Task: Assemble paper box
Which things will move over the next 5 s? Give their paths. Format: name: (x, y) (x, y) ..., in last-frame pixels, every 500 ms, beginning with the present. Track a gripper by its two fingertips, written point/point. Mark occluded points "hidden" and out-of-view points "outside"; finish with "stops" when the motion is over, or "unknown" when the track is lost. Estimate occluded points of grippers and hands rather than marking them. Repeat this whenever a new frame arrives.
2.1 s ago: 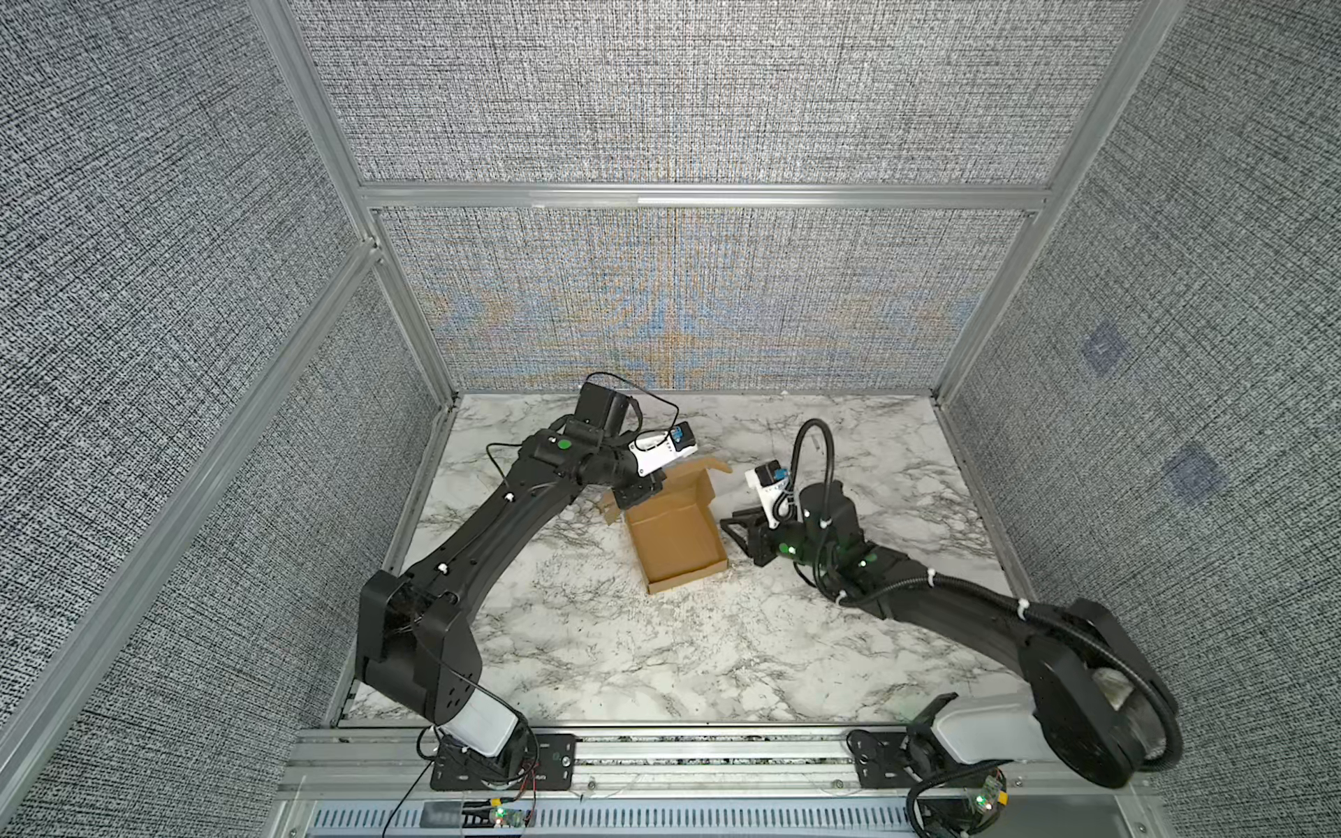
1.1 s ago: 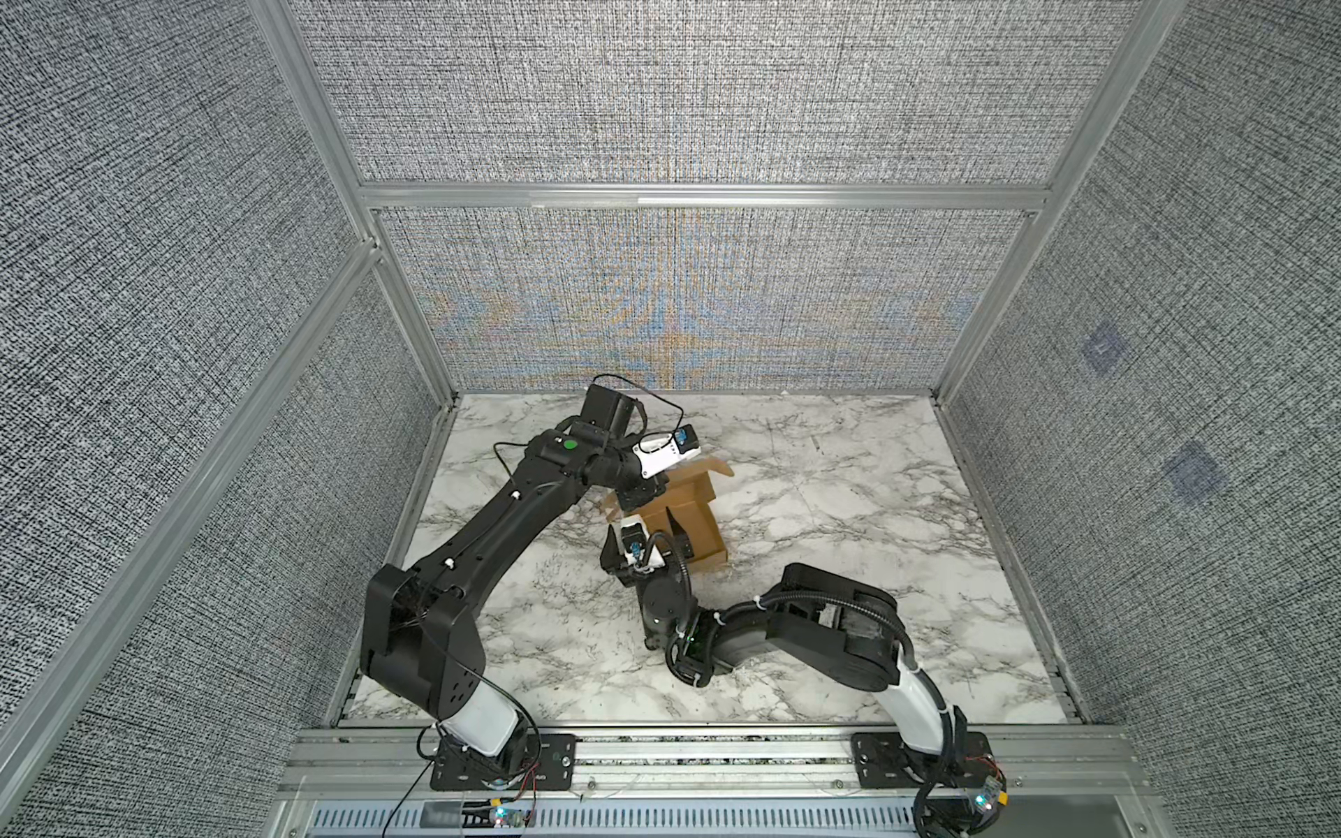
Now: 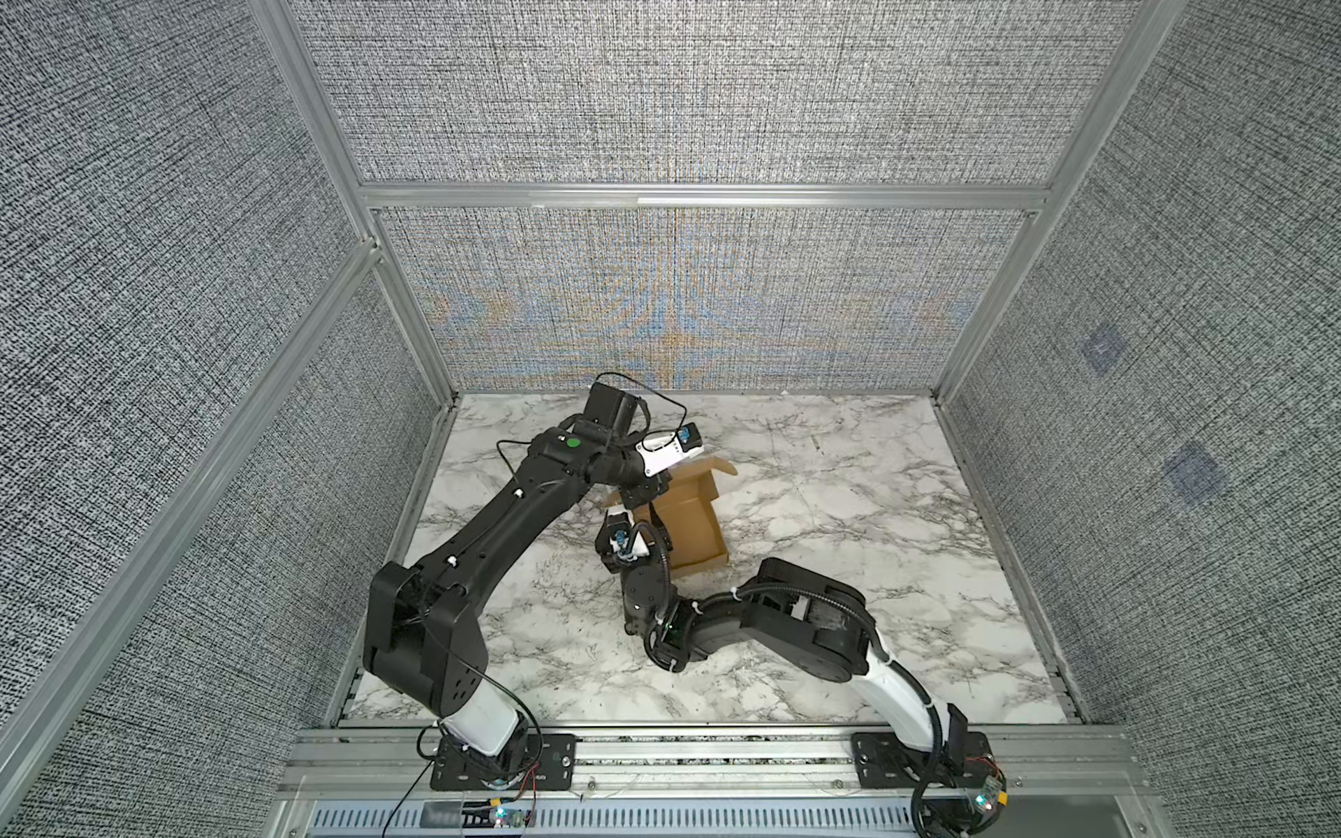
robot's left gripper: (667, 477)/(667, 478) (669, 475)/(670, 477) (672, 473)/(672, 475) (665, 472)/(665, 473) (660, 458)/(670, 474) (654, 446)/(669, 469) (585, 414)/(607, 442) (591, 505)/(592, 538) (616, 505)/(612, 527) (626, 516)/(619, 540) (626, 524)/(618, 547)
robot's right gripper: (613, 509)/(652, 501) (642, 511)/(662, 506) (659, 516)/(679, 508) (667, 514)/(688, 506) (717, 534)/(741, 522) (740, 469)/(760, 461) (756, 456)/(768, 446) (756, 478)/(765, 466) (729, 496)/(735, 482) (734, 515)/(739, 502) (737, 544)/(745, 521)

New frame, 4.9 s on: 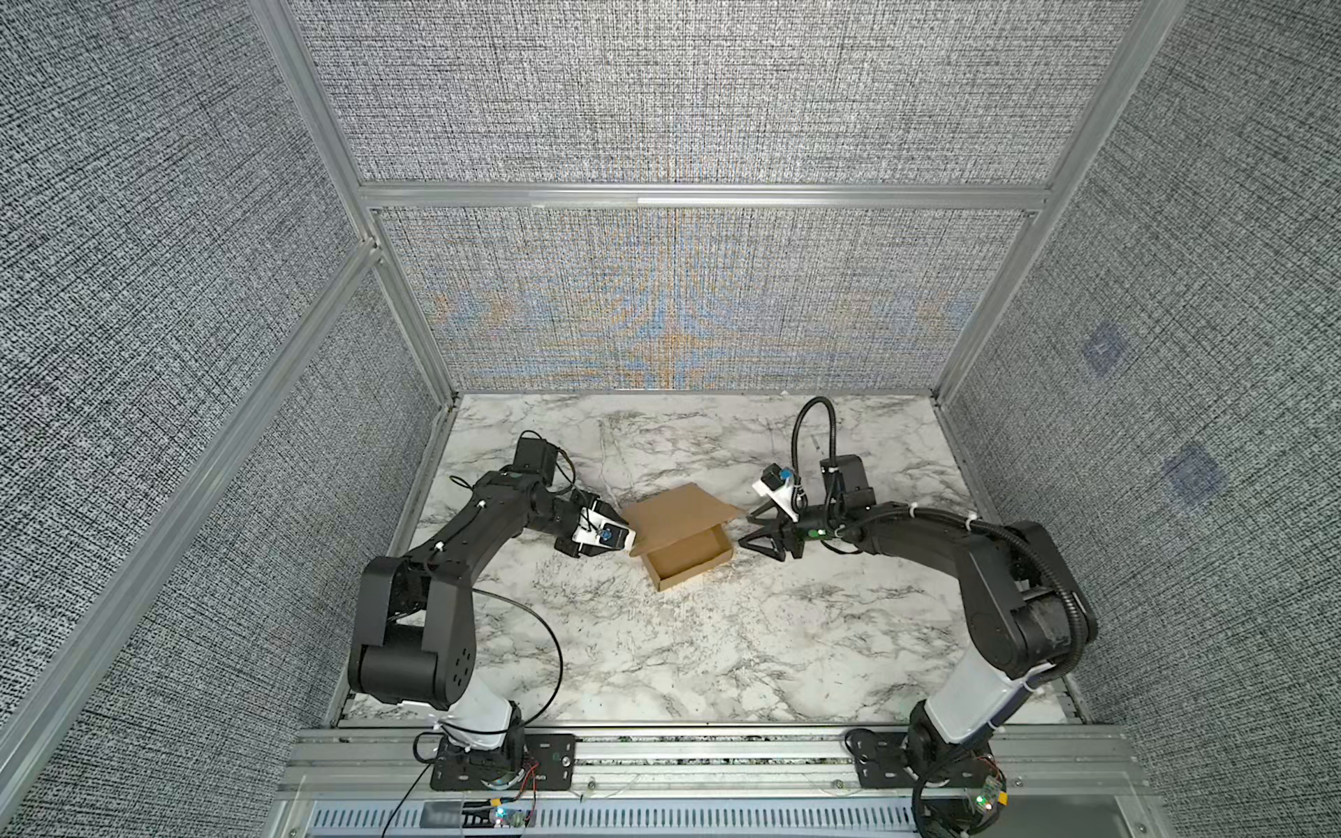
robot's left gripper: (626, 524)/(618, 548) (628, 529)/(619, 552) (628, 526)/(620, 550) (628, 526)/(621, 548) (619, 523)/(612, 545) (630, 503)/(627, 526) (647, 510)/(644, 533) (644, 512)/(642, 534) (640, 520)/(639, 542) (650, 516)/(650, 538) (651, 512)/(651, 534)
robot's right gripper: (739, 541)/(747, 519) (722, 540)/(729, 519) (715, 530)/(722, 521) (718, 505)/(719, 504) (718, 491)/(718, 490) (717, 486)/(718, 486) (712, 486)/(712, 486) (705, 474)/(705, 473) (723, 484)/(724, 483) stops

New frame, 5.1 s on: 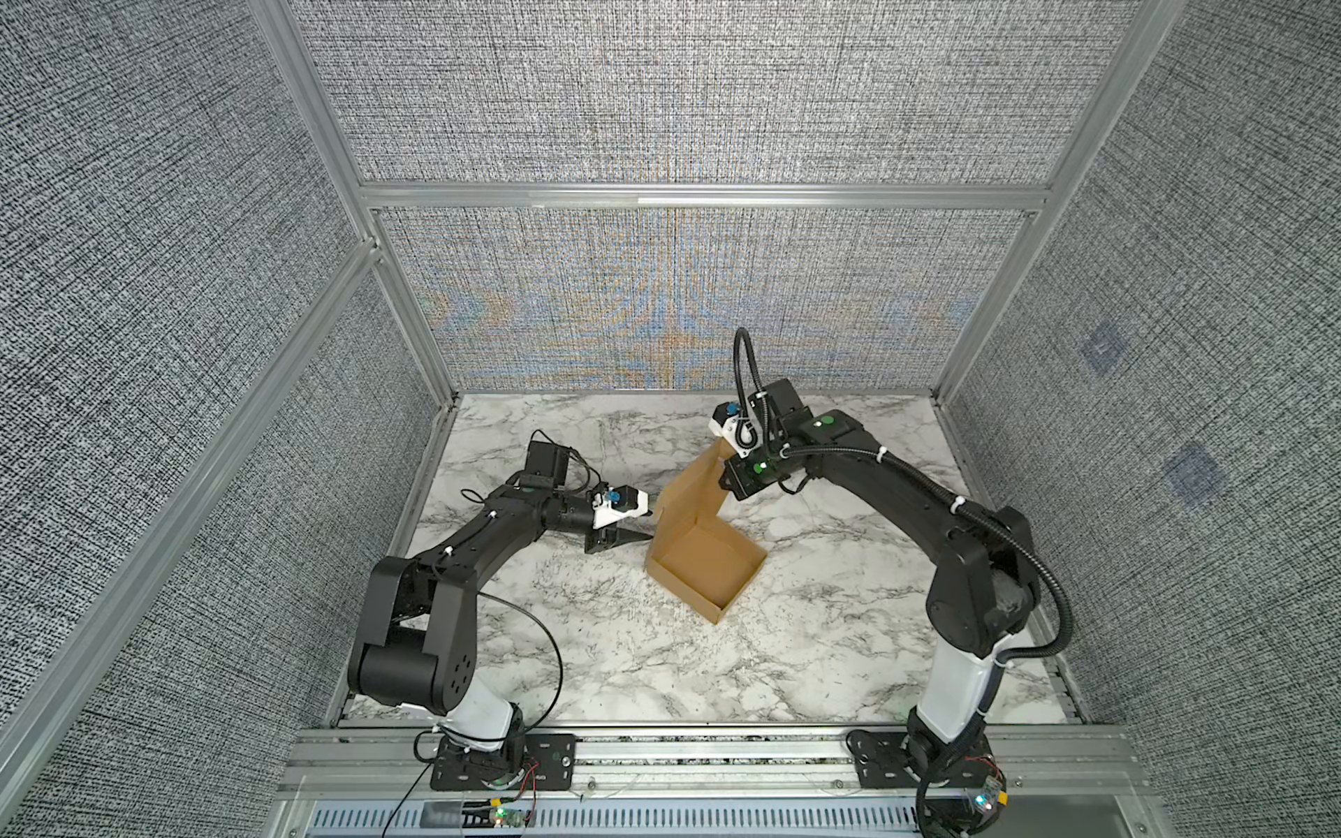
robot's left gripper: (651, 515)/(651, 537) (650, 519)/(650, 542) (654, 514)/(653, 538) (657, 518)/(657, 541) (658, 512)/(658, 539) (665, 505)/(668, 529) (661, 511)/(662, 538) (672, 507)/(672, 534) (683, 505)/(685, 531) (683, 508)/(685, 535) (692, 504)/(696, 526)

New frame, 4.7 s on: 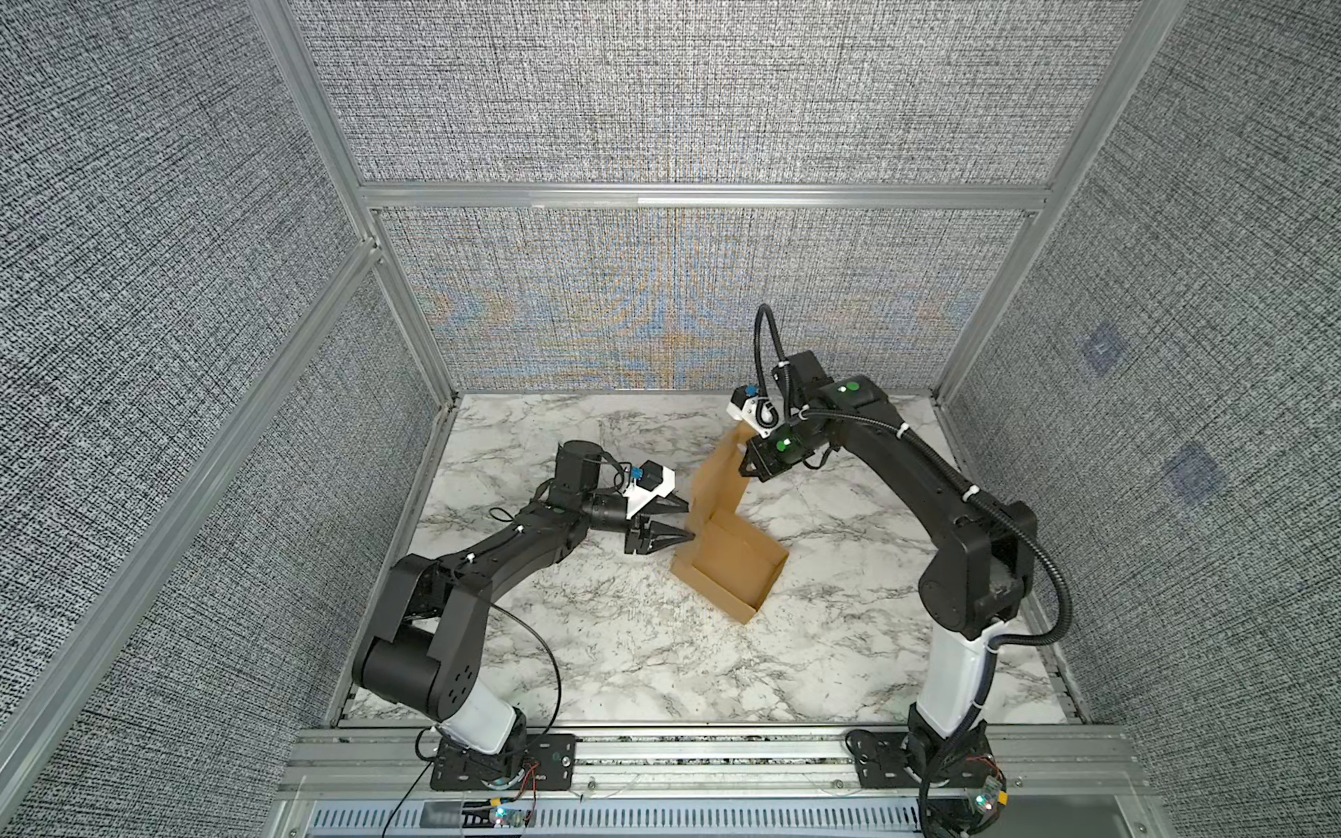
brown cardboard box: (727, 534) (727, 534) (732, 537) (740, 537) (749, 539) (757, 544) (762, 545) (766, 553) (775, 565) (783, 572) (788, 574)
robot's left gripper: (692, 508)/(693, 535) (694, 503)/(698, 520) (692, 518)/(695, 538) (700, 533)/(702, 552) (707, 531)/(709, 545) (715, 541)/(715, 556) (725, 552)/(724, 567) (726, 554)/(725, 569) (728, 564)/(726, 579) stops
robot's right gripper: (743, 471)/(744, 471) (742, 471)/(743, 471) (746, 481)/(747, 481) (750, 482)/(750, 482) (748, 478)/(749, 477) (763, 490)/(763, 490) (771, 504)/(772, 504) (777, 521)/(790, 516) (794, 538)/(811, 536) (806, 549)/(823, 552) (822, 568)/(840, 574)

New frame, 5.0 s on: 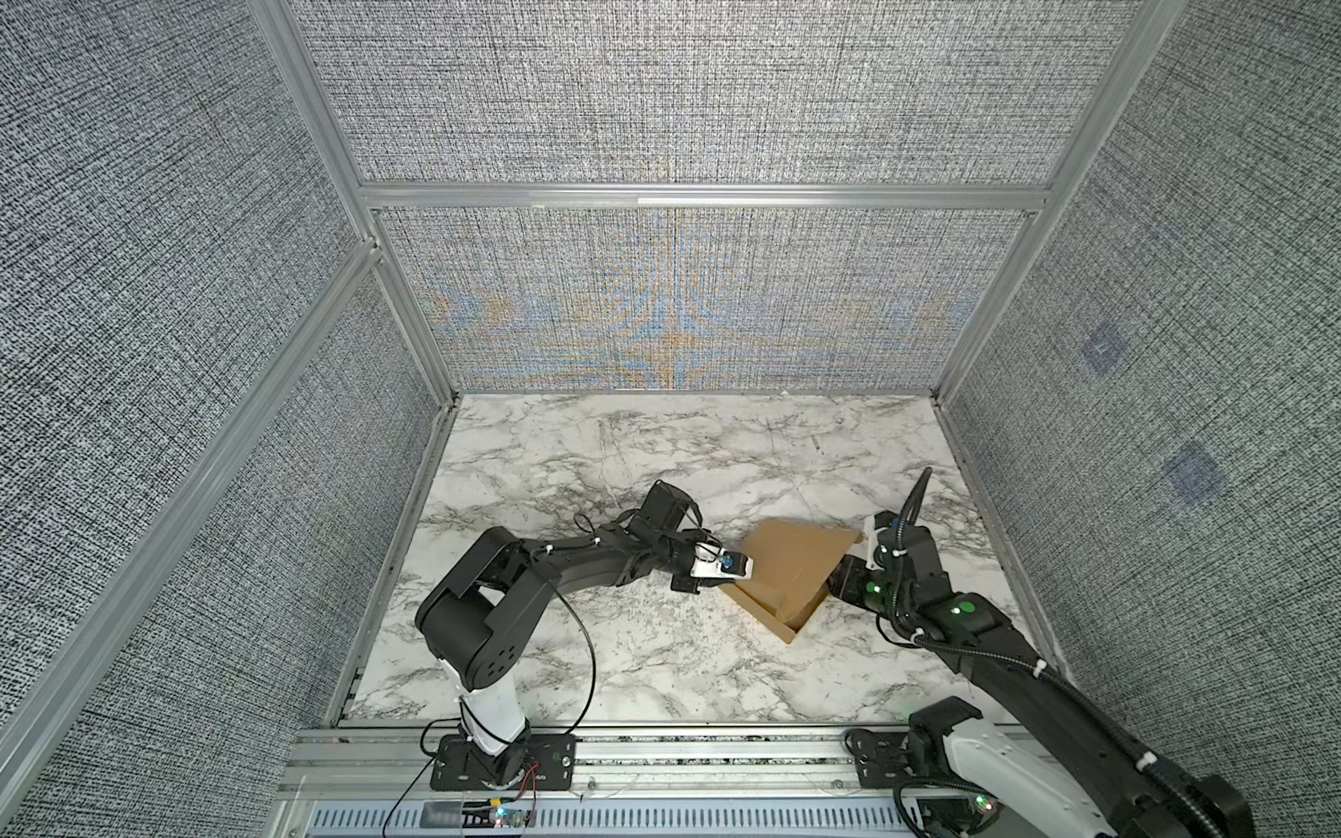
brown cardboard box: (788, 574) (788, 576) (786, 576) (784, 578) (780, 578) (776, 577) (765, 544) (758, 532) stops
robot's left gripper: (735, 566)/(732, 581) (736, 564)/(733, 581) (722, 518)/(729, 538) (701, 517)/(731, 557) (718, 513)/(748, 555) (713, 526)/(739, 569) (697, 478)/(726, 517) (673, 505)/(712, 532) (705, 522)/(733, 531) stops
robot's right gripper: (823, 569)/(841, 576) (855, 610)/(869, 619) (860, 575)/(873, 582) (839, 585)/(850, 590) (830, 592)/(841, 597) (818, 593)/(828, 599) (814, 562)/(824, 567) (809, 473)/(822, 477) (777, 497)/(785, 501) (779, 518)/(787, 522) (793, 526)/(803, 530)

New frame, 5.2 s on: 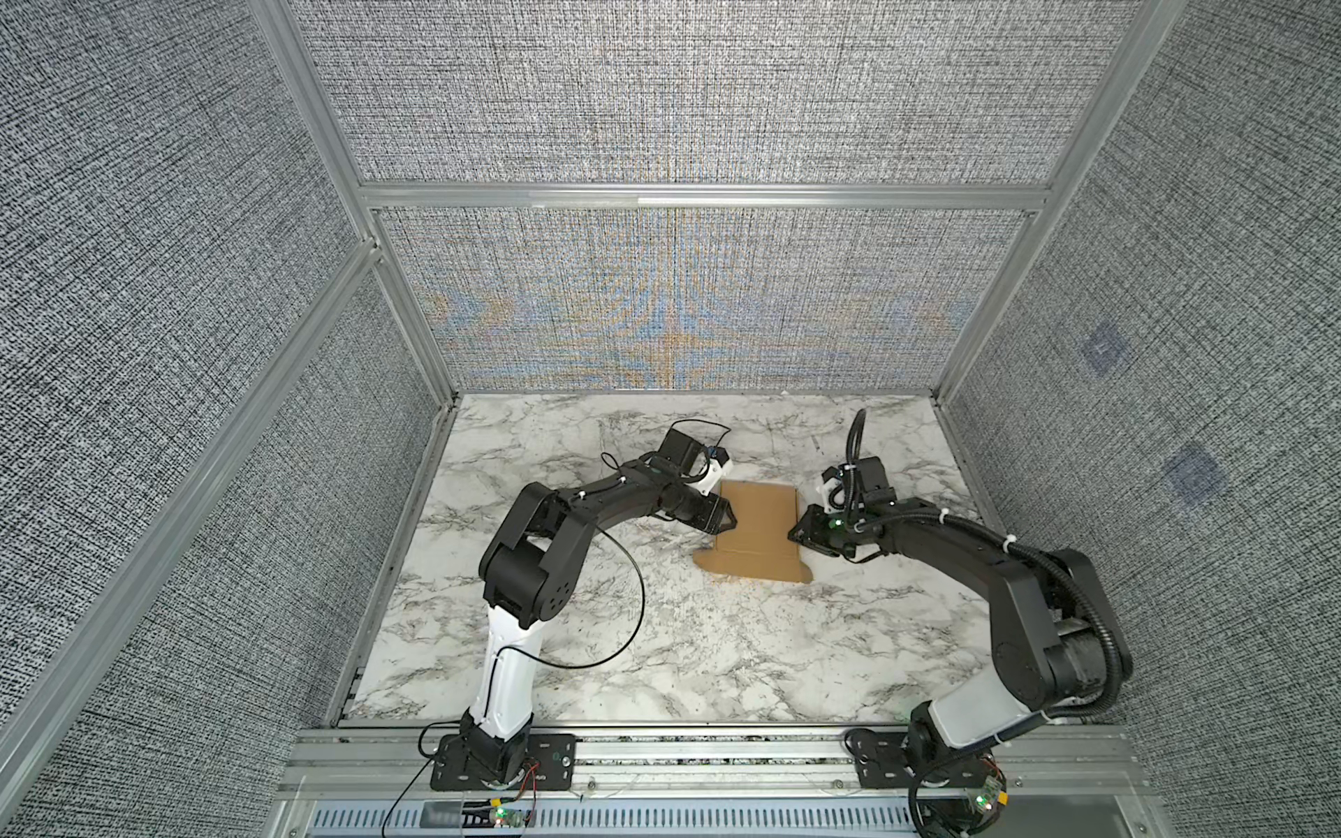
robot's left gripper: (714, 517)/(734, 525) (683, 481)/(713, 496) (664, 502)/(692, 524) (678, 541)/(711, 548) (690, 551)/(720, 550) (695, 538)/(725, 533) (699, 543)/(725, 532) (708, 524)/(728, 514) (711, 520)/(729, 511) (698, 519)/(719, 512) (683, 541)/(707, 535)
robot's right gripper: (788, 536)/(798, 540) (792, 531)/(803, 534) (799, 534)/(814, 536) (783, 486)/(798, 487) (778, 509)/(791, 511) (787, 509)/(795, 513) (781, 522)/(793, 529) (777, 536)/(790, 544) (771, 537)/(784, 544) (775, 538)/(788, 545) (777, 521)/(792, 527)

